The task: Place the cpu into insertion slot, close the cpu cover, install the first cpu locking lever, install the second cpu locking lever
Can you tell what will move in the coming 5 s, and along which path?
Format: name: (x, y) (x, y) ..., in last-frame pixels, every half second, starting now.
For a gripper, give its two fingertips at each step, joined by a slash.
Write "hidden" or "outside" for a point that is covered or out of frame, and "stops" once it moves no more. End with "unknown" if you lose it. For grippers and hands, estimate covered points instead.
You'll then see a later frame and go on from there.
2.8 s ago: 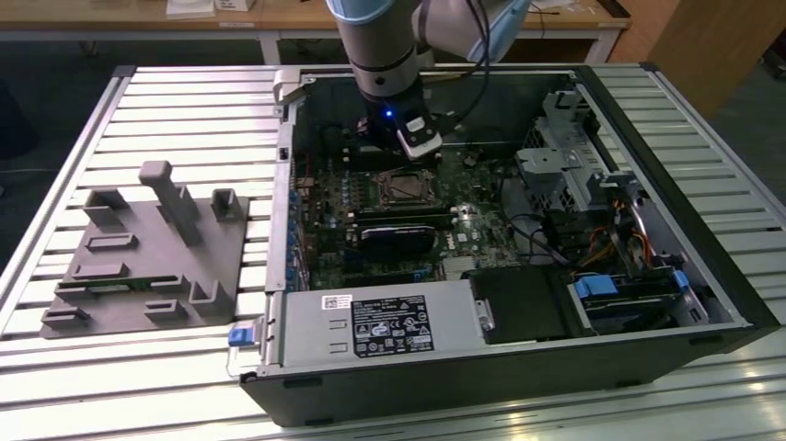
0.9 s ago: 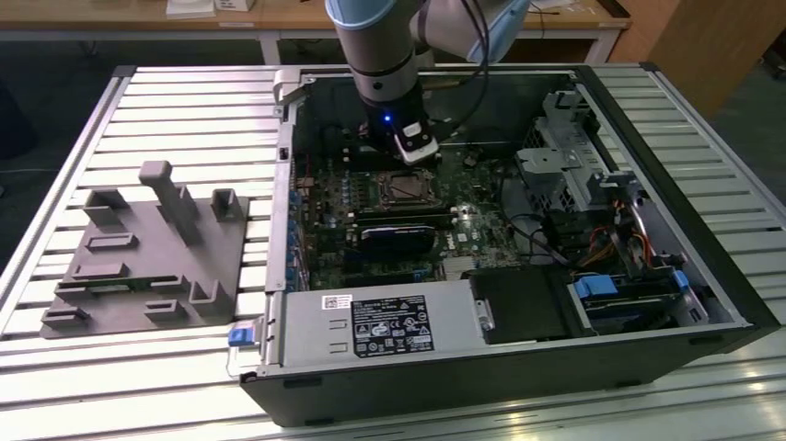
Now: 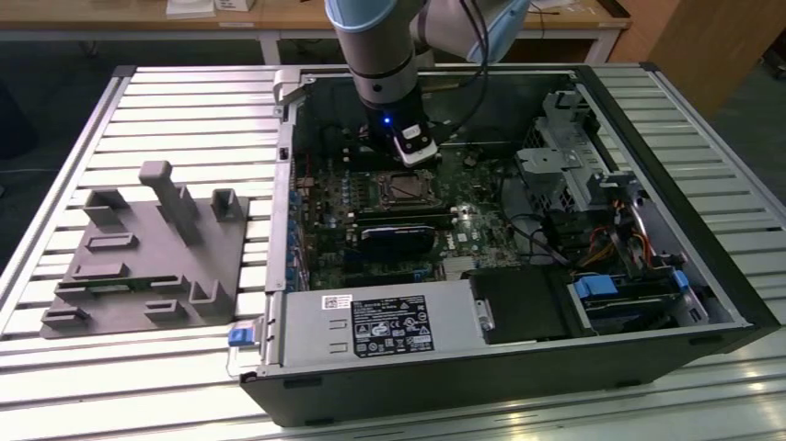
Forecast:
gripper: (410, 173)/(409, 173) (410, 172)/(409, 172) (410, 172)/(409, 172) (410, 172)/(409, 172) (410, 170)/(410, 170) (410, 168)/(410, 168) (410, 166)/(410, 165) (411, 163)/(410, 163) (411, 160)/(411, 160) stops

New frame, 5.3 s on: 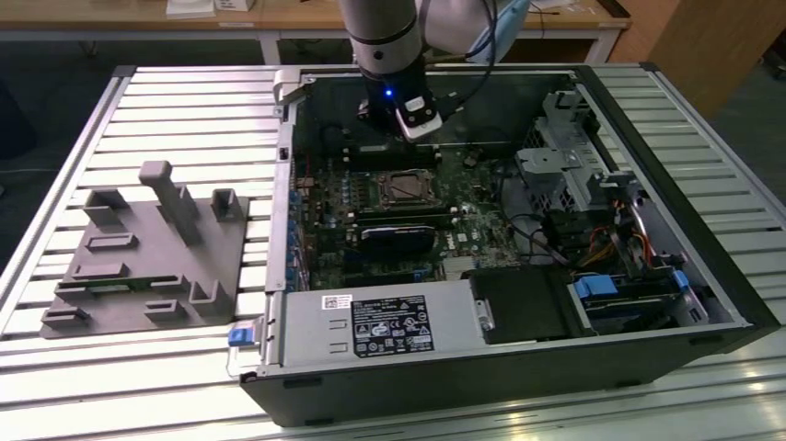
gripper: (412, 155)/(412, 155) (412, 155)/(411, 155) (409, 160)/(409, 160) (407, 165)/(407, 165) (405, 169)/(405, 169) (404, 172)/(404, 171) (404, 174)/(404, 174) (405, 175)/(405, 175) (408, 178)/(408, 178) (410, 183)/(410, 183) (410, 185)/(410, 185)

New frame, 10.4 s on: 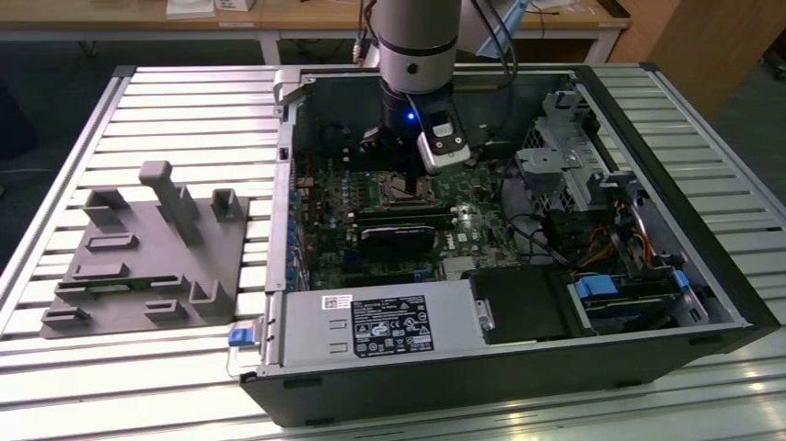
gripper: (412, 196)/(412, 196) (412, 198)/(412, 198) (412, 198)/(412, 198) (410, 198)/(409, 198) (406, 199)/(406, 199) (404, 200)/(404, 200) (402, 201)/(401, 201) stops

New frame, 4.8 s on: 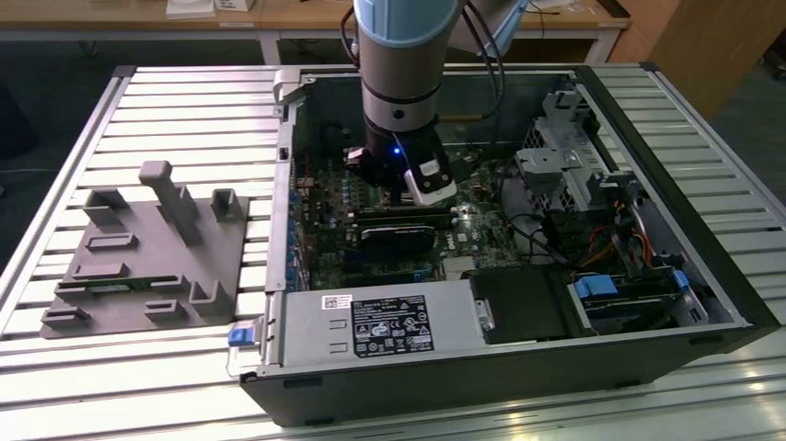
gripper: (397, 204)/(397, 204) (396, 203)/(395, 203) (395, 206)/(395, 206) (395, 208)/(394, 208) (394, 209)/(393, 209) (392, 211)/(392, 211) (390, 211)/(390, 211) (388, 211)/(388, 211) (385, 210)/(385, 210) stops

